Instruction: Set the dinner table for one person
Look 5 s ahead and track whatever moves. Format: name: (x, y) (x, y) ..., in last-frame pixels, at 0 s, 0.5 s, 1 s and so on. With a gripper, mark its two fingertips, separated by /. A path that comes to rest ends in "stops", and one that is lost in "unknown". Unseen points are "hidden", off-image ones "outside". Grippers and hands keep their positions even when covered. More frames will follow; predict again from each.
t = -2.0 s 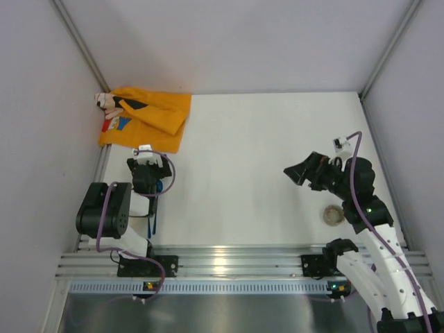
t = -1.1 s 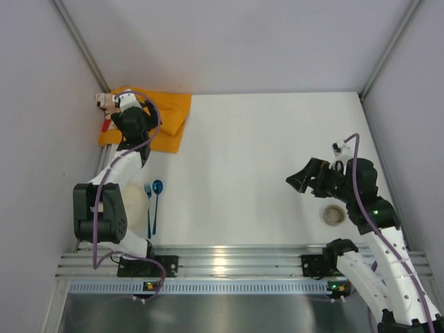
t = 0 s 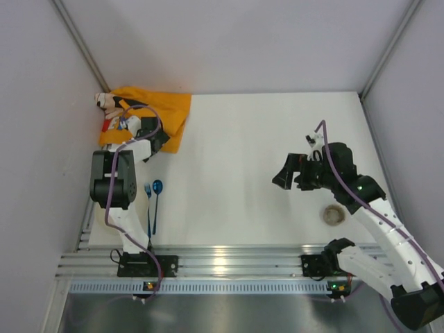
orange Mickey Mouse placemat: (146, 119) (146, 118) (169, 121) (223, 132) (259, 148) (269, 153) (265, 151) (249, 145) (236, 141) (236, 142) (236, 147)
robot's left gripper: (147, 155)/(161, 140) (157, 139)/(160, 136) (175, 129)/(175, 129) (262, 102)/(279, 94) (237, 109)/(256, 104) (235, 147)/(255, 147) (207, 149)/(227, 151) (183, 133)/(203, 136) (189, 117)/(210, 121) (228, 150)/(248, 154) (229, 163)/(249, 168)
robot's right gripper: (274, 180)/(294, 179) (279, 177)/(302, 177) (282, 174)/(305, 174) (283, 173)/(307, 173) (282, 174)/(305, 175) (288, 177)/(312, 180) (292, 181)/(316, 184) (290, 181)/(315, 182) (293, 178)/(319, 180) (311, 193)/(337, 203) (309, 204)/(333, 217)

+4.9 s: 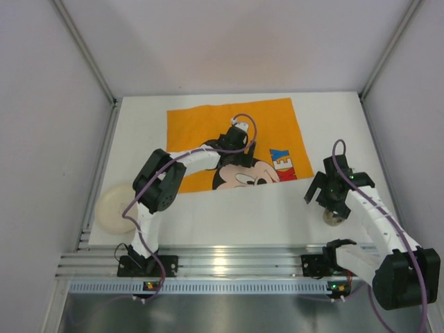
orange Mickey Mouse placemat: (236, 146) (234, 155) (233, 156) stops
cream round plate: (122, 209) (122, 209) (122, 209) (122, 209) (122, 209) (122, 209) (122, 209) (122, 209) (117, 207) (142, 175) (188, 163)
small beige cup: (334, 215) (334, 215) (328, 213) (311, 184) (278, 126) (274, 132) stops
robot's left gripper: (229, 159)/(249, 163) (226, 167)/(246, 175) (225, 166)/(243, 177) (214, 159)/(234, 170) (204, 156)/(227, 164) (170, 169)/(195, 169) (133, 191)/(156, 186) (133, 198)/(151, 197) (142, 202)/(143, 202) (158, 171)/(159, 171) (239, 164)/(240, 164)
robot's right gripper: (310, 202)/(334, 215) (307, 204)/(329, 216) (313, 207)/(320, 211) (310, 173)/(312, 173) (268, 127)/(269, 128) (255, 133)/(272, 135) (266, 136)/(285, 140) (274, 159)/(294, 163) (280, 162)/(299, 166) (280, 162)/(299, 166) (303, 171)/(324, 179)

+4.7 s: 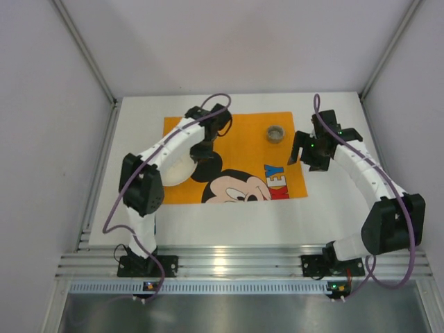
cream round plate: (173, 164) (201, 161) (225, 158) (225, 158) (225, 158) (225, 158) (223, 159) (219, 160) stops
blue spoon: (155, 203) hidden hidden (155, 203) (155, 203) (154, 203) (151, 203) (144, 200) (144, 191) (187, 173) (259, 155)
blue fork: hidden hidden (143, 210) (143, 210) (143, 210) (143, 210) (142, 210) (136, 211) (130, 210) stops
robot's left gripper: (196, 162)/(197, 162) (243, 164)/(244, 164) (215, 157)/(237, 163) (140, 187)/(156, 185) (148, 193)/(161, 191) (145, 190)/(163, 188) (147, 188)/(161, 186) (148, 187)/(151, 186) (148, 181)/(148, 181) (183, 151)/(183, 151) (266, 132)/(266, 132)
robot's right gripper: (290, 163)/(309, 169) (304, 179)/(326, 187) (305, 179)/(327, 188) (303, 186)/(325, 194) (303, 186)/(324, 193) (302, 185)/(324, 193) (303, 182)/(325, 190) (304, 182)/(326, 189) (304, 182)/(327, 189) (304, 183)/(327, 190) (307, 188)/(329, 196)

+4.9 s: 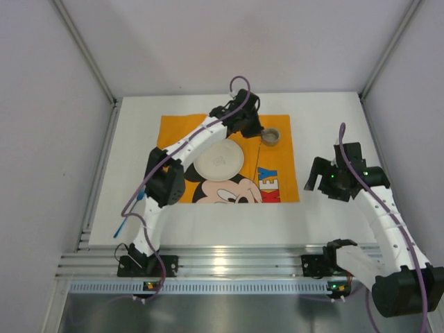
blue fork: (130, 210) (130, 210) (130, 210) (130, 210) (130, 210) (130, 210) (119, 213) (102, 217) stops
robot's left gripper: (261, 134)/(261, 134) (259, 140)/(259, 140) (249, 148)/(256, 146) (227, 144)/(246, 142) (130, 191)/(148, 182) (132, 194)/(149, 187) (137, 192)/(139, 191) (138, 190)/(138, 190) (104, 199)/(120, 182) (108, 224)/(116, 206) (106, 216)/(107, 214)
robot's right gripper: (306, 188)/(329, 195) (309, 194)/(332, 202) (309, 196)/(332, 204) (309, 195)/(332, 204) (305, 192)/(328, 201) stops

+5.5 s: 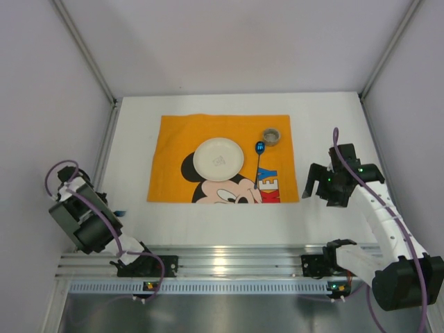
blue fork: (101, 213) (134, 181) (179, 166) (229, 172) (251, 187) (250, 187) (252, 189) (251, 191) (245, 192) (239, 194) (236, 194)
robot's left gripper: (109, 212)/(109, 212) (138, 184)/(138, 184) (183, 160)/(183, 160) (234, 178)/(234, 178) (250, 189)/(250, 189) (250, 186)/(250, 186) (251, 188)/(251, 188) (252, 194)/(252, 194) (243, 192)/(243, 192) (239, 194)/(239, 194) (235, 197)/(235, 197)
robot's right gripper: (304, 196)/(327, 204) (305, 192)/(328, 199) (298, 183)/(320, 190) (270, 150)/(281, 162) (260, 152)/(266, 159) (263, 167)/(265, 170) (264, 169)/(265, 170) (264, 169)/(266, 170) (257, 187)/(261, 190) (260, 194)/(264, 196) (256, 186)/(260, 189)

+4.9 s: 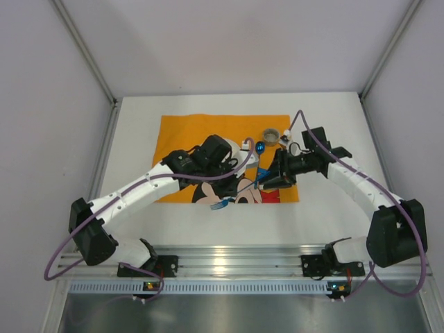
blue fork: (237, 194) (236, 194) (236, 194) (235, 194) (233, 192) (235, 171) (242, 138) (251, 106) (253, 101) stops
robot's left gripper: (236, 195)/(236, 195) (234, 196)/(234, 196) (234, 196)/(234, 196) (233, 196)/(233, 196) (228, 195)/(228, 195) (219, 156)/(236, 174) (199, 121)/(213, 113) (234, 117)/(230, 107) (248, 106)/(245, 101) (254, 105)/(253, 100) (260, 100)/(260, 100)
robot's right gripper: (259, 183)/(263, 187) (253, 193)/(257, 197) (251, 192)/(255, 196) (249, 184)/(249, 185) (247, 188)/(248, 188) (249, 193)/(249, 193) (256, 151)/(256, 151) (263, 123)/(263, 123) (262, 125)/(262, 126) (261, 129)/(262, 129) (259, 127)/(263, 135)

